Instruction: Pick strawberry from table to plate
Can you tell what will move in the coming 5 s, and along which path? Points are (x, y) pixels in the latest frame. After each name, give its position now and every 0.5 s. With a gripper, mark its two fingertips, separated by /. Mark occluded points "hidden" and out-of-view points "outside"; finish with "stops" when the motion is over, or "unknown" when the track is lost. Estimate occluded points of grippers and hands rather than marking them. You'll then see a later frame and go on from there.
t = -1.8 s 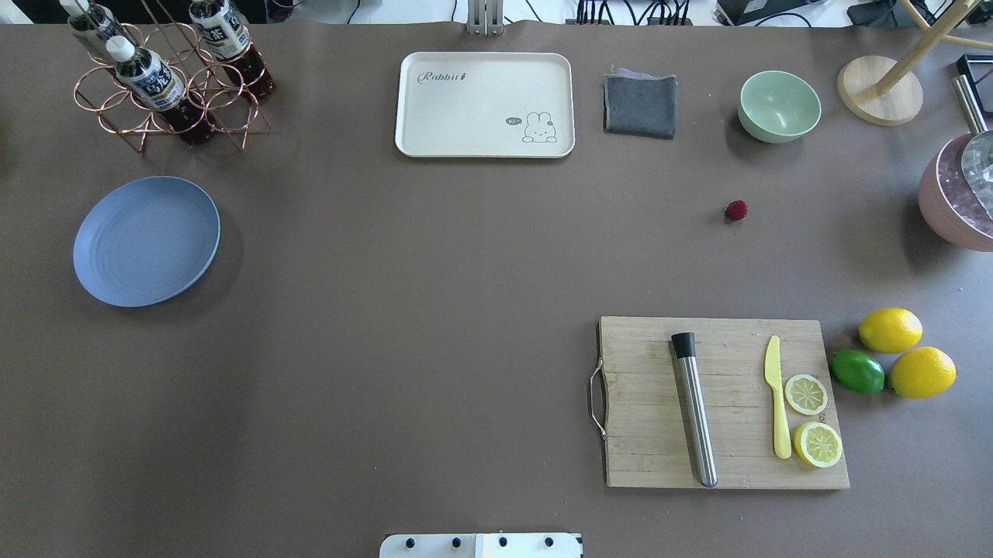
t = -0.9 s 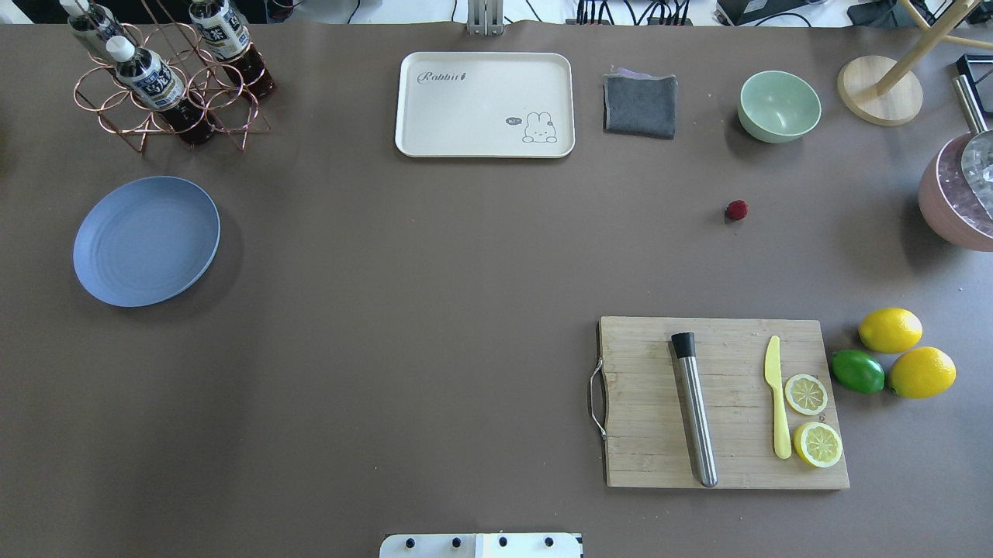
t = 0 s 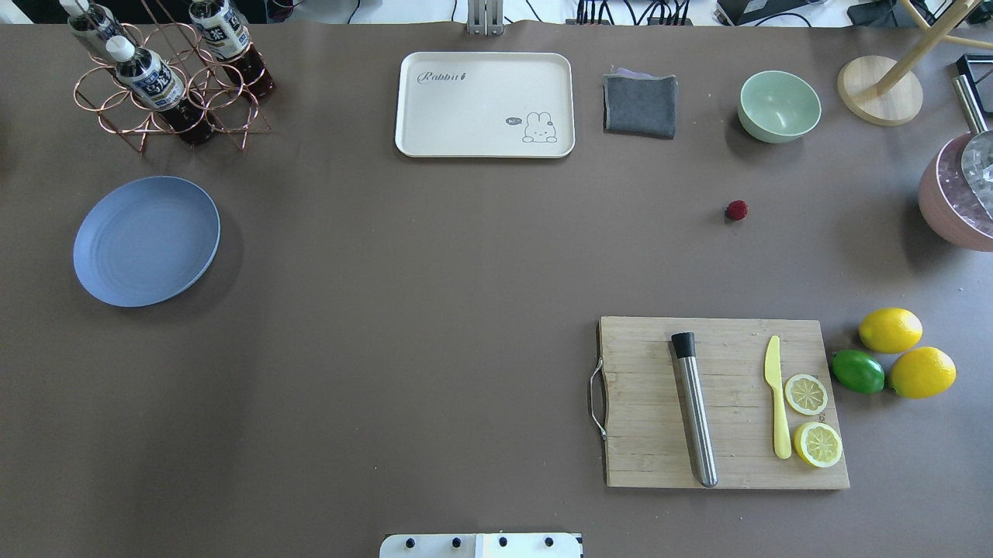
robot's right gripper: outside outside outside outside outside outside outside outside outside outside (922, 132)/(979, 129)

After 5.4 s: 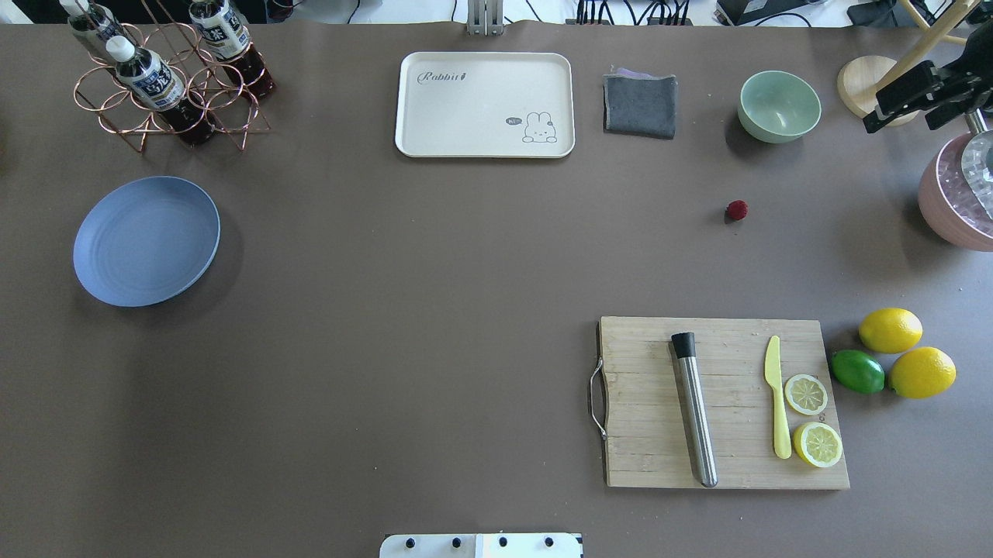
blue plate: (147, 240) (147, 240) (147, 240) (150, 242) (155, 247) (170, 247) (228, 221) (286, 196) (355, 233) (425, 276) (490, 317)
robot's left gripper: outside outside/(42, 202) (56, 229)/(99, 230) (65, 238)/(105, 239) (85, 243)/(103, 244) (103, 246)/(104, 246) (108, 184)/(110, 184) (209, 198)/(210, 197) (322, 235)/(324, 234) (397, 291)/(399, 291) (416, 322)/(418, 322)
robot's right gripper: (867, 128)/(925, 124) (809, 139)/(868, 139) (802, 148)/(859, 149) (793, 156)/(849, 158) (790, 161)/(845, 163) (789, 161)/(845, 163) (785, 159)/(841, 161) (780, 167)/(835, 168) (753, 185)/(806, 182) (739, 194)/(791, 190) (728, 198)/(780, 193)

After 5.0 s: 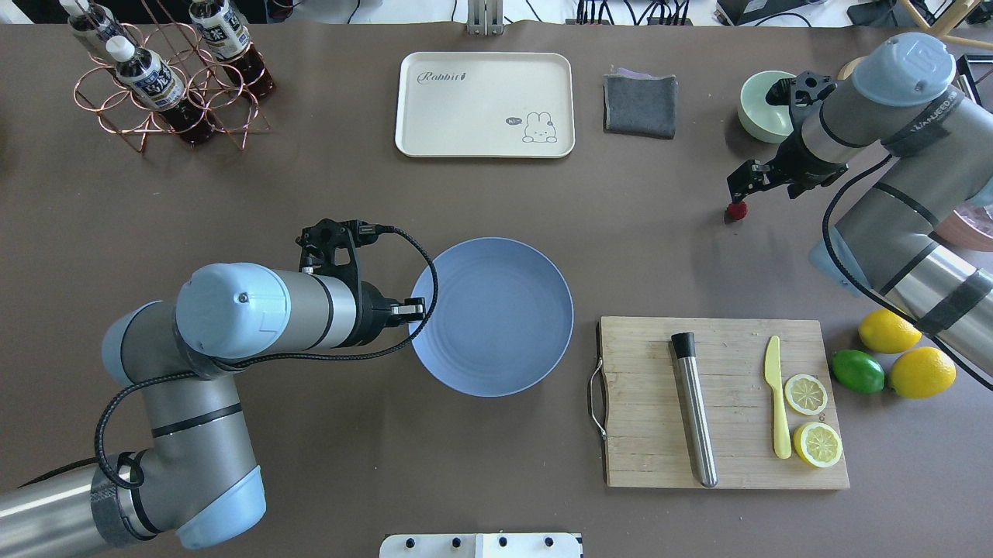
blue plate: (490, 316) (490, 326) (489, 329) (485, 329) (476, 335) stops
red strawberry: (737, 211) (737, 211) (737, 211) (737, 211) (737, 211) (731, 206) (682, 189) (603, 205) (514, 251) hidden hidden
robot's left gripper: (416, 321)/(418, 321) (416, 324)/(417, 324) (414, 325)/(416, 325) (410, 324)/(412, 324) (388, 325)/(429, 321) (379, 323)/(435, 319) (346, 282)/(402, 283) (252, 231)/(308, 240) (126, 205)/(183, 220) (39, 212)/(100, 225) outside/(50, 241)
robot's right gripper: (729, 198)/(781, 193) (718, 198)/(769, 193) (715, 203)/(766, 198) (717, 208)/(762, 203) (727, 210)/(747, 208) (722, 206)/(739, 204) (675, 179)/(692, 178) (592, 200)/(611, 199) (501, 251)/(521, 250) (460, 313)/(480, 310) (465, 329)/(485, 326)

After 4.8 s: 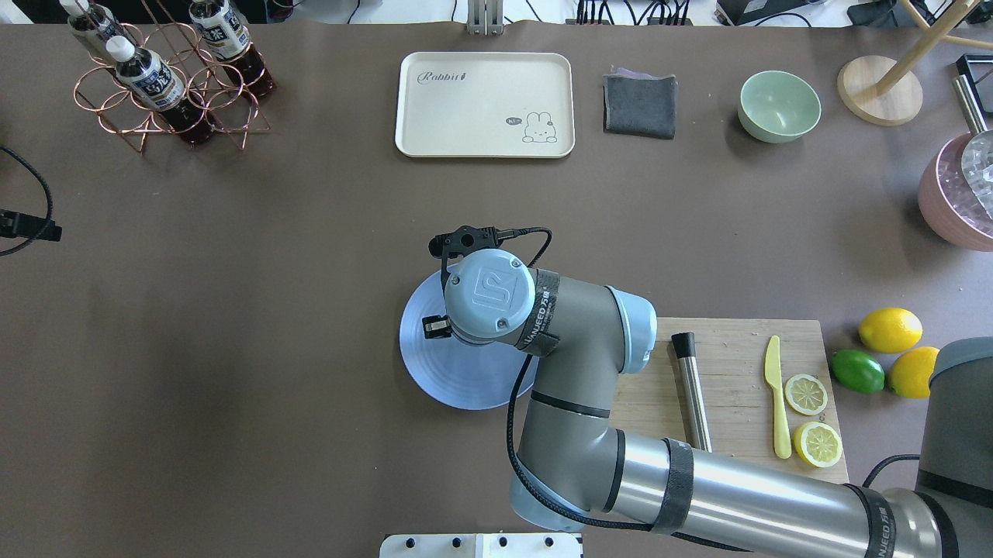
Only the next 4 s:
robot's left gripper: (0, 231)/(60, 239) outside/(39, 239) outside/(26, 234) outside outside outside outside outside outside
robot's right gripper: (462, 328)/(482, 324) (472, 332)/(493, 328) (454, 326)/(513, 319) (546, 268)/(609, 261) (733, 213)/(791, 197) (930, 183)/(991, 171) outside outside outside

